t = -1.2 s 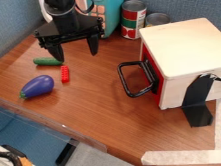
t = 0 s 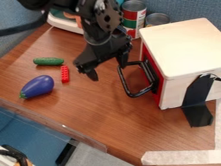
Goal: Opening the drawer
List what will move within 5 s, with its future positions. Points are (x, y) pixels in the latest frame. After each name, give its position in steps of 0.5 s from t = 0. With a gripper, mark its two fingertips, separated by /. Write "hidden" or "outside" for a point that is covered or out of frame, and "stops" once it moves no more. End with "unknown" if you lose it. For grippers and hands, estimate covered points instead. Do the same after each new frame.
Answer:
wooden drawer with red front and black handle: (175, 68) (175, 68) (175, 68) (175, 68) (175, 68) (174, 69) (166, 70) (158, 71) (150, 73) (143, 74) (137, 75)
black robot gripper: (96, 80)/(123, 68) (100, 89)/(125, 76) (104, 92)/(127, 78) (108, 93)/(131, 80) (113, 95)/(133, 83) (119, 93)/(130, 87) (112, 94)/(120, 89) (101, 95)/(109, 91) (91, 96)/(99, 92) (83, 94)/(92, 91) (77, 93)/(86, 89)

